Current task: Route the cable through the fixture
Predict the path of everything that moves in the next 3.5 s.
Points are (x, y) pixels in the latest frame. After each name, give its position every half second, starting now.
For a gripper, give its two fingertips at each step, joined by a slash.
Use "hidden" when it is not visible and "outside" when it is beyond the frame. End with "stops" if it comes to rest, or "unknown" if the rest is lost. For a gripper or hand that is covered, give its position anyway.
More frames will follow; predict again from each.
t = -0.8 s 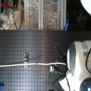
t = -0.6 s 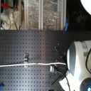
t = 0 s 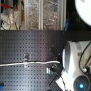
white cable with green marker: (44, 63) (43, 63) (42, 63) (41, 63) (40, 62) (40, 63) stops
robot's right gripper: (64, 65)/(64, 65) (61, 65)/(62, 64) (58, 67)/(59, 66) (56, 64)/(56, 64) (52, 61)/(53, 60) (49, 61)/(50, 60) stops

